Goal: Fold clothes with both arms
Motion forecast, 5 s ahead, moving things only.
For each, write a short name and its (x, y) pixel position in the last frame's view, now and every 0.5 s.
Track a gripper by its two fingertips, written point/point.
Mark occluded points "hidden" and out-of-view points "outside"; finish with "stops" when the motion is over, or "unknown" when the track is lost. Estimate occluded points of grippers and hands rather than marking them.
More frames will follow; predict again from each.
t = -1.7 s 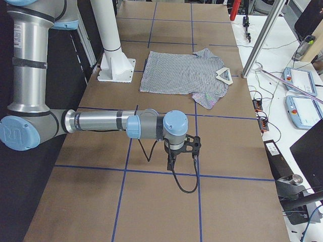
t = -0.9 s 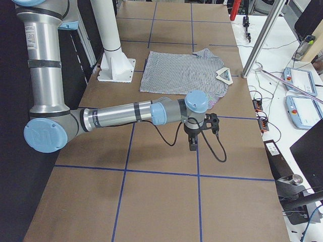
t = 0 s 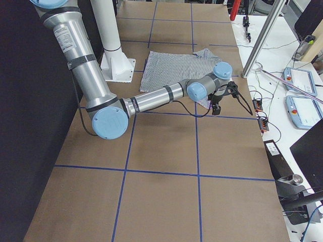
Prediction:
robot's left gripper: outside/(197, 0) (204, 6)/(202, 10) (204, 7)/(203, 10) (205, 7)/(203, 10) (205, 7)/(203, 10) (205, 6)/(203, 10) (205, 6)/(203, 9) (205, 6)/(203, 9) (205, 5)/(203, 9) (209, 8)/(208, 12) (204, 32)/(206, 35)
robot's right gripper: (210, 101)/(213, 113) (210, 98)/(212, 110) (209, 99)/(211, 110) (208, 103)/(210, 112) (208, 105)/(210, 110) (209, 106)/(209, 107) (209, 94)/(209, 94) (210, 78)/(210, 78) (212, 78)/(212, 78) (211, 74)/(212, 80) (207, 66)/(208, 75)

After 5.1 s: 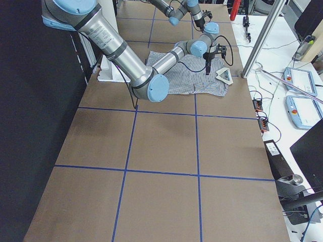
robot's left gripper: (204, 36)/(206, 40) (204, 43)/(207, 48) (204, 46)/(206, 52) (205, 48)/(206, 52) (205, 49)/(206, 52) (206, 50)/(206, 50) (208, 50)/(208, 50) (207, 59)/(207, 59) (207, 61)/(208, 63) (201, 57)/(204, 60) (192, 44)/(193, 48)
robot's right gripper: (207, 66)/(207, 75) (205, 66)/(205, 76) (205, 66)/(205, 76) (205, 67)/(205, 77) (205, 68)/(205, 77) (205, 69)/(205, 78) (205, 70)/(205, 80) (206, 78)/(206, 88) (205, 82)/(205, 92) (203, 80)/(203, 91) (182, 78)/(180, 89)

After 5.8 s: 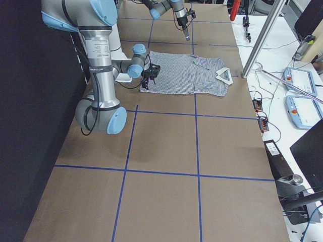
robot's left gripper: (187, 36)/(188, 41) (187, 36)/(188, 41) (187, 36)/(188, 40) (187, 36)/(188, 40) (187, 36)/(188, 40) (184, 36)/(186, 41) (166, 42)/(168, 46) (151, 48)/(155, 53) (148, 50)/(151, 55) stops
robot's right gripper: (148, 82)/(144, 90) (145, 83)/(141, 91) (144, 85)/(140, 93) (143, 87)/(140, 93) (141, 90)/(141, 90) (143, 87)/(143, 87) (146, 85)/(146, 85) (146, 84)/(146, 84) stops

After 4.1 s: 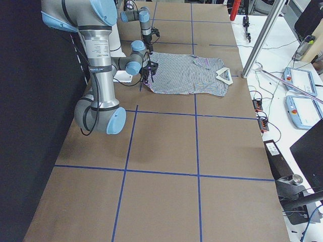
striped polo shirt: (186, 74) (186, 74) (186, 74) (186, 74) (186, 74) (180, 72) (174, 71) (170, 70) (173, 72) (176, 73) (180, 73)
robot's left gripper: (148, 50)/(151, 55) (149, 50)/(151, 55) (149, 50)/(151, 54) (150, 53)/(150, 53) (150, 52)/(150, 52) (150, 48)/(150, 48) (141, 37)/(141, 37) (134, 33)/(134, 33) (141, 33)/(141, 33) (156, 36)/(156, 36) (170, 40)/(170, 40)
robot's right gripper: (147, 83)/(147, 83) (147, 83)/(147, 83) (147, 83)/(147, 83) (147, 83)/(147, 83) (148, 82)/(148, 83) (146, 77)/(146, 78) (136, 74)/(136, 74) (126, 69)/(125, 70) (143, 73)/(143, 73) (165, 74)/(165, 74) (181, 75)/(181, 75)

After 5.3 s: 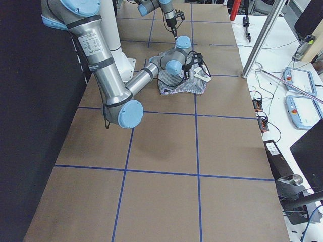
robot's left gripper: (177, 41)/(177, 41) (189, 44)/(189, 44) (195, 45)/(195, 45) (196, 46)/(196, 46) (196, 47)/(196, 47) (196, 45)/(197, 48) (195, 43)/(197, 48) stops
robot's right gripper: (188, 78)/(188, 78) (199, 83)/(199, 84) (207, 85)/(207, 85) (208, 85)/(208, 85) (209, 83)/(209, 83) (208, 82)/(208, 88) (203, 80)/(203, 90) (184, 80)/(182, 91) (174, 85)/(171, 94) (171, 87)/(168, 97) (170, 88)/(169, 96)

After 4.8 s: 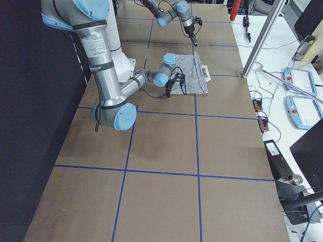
striped polo shirt: (187, 74) (184, 76) (181, 78) (176, 80) (161, 85) (157, 86) stops
robot's left gripper: (193, 42)/(196, 47) (192, 42)/(195, 47) (192, 43)/(195, 47) (191, 44)/(194, 48) (189, 46)/(192, 50) (184, 48)/(187, 52) (167, 56)/(171, 60) (160, 57)/(164, 62) (156, 59)/(161, 64) (155, 60)/(159, 64) (155, 62)/(157, 65)
robot's right gripper: (171, 88)/(168, 97) (170, 91)/(169, 94) (168, 90)/(168, 91) (154, 92)/(153, 92) (131, 92)/(131, 93) (128, 87)/(126, 91) (148, 73)/(145, 83) (158, 69)/(155, 79) stops

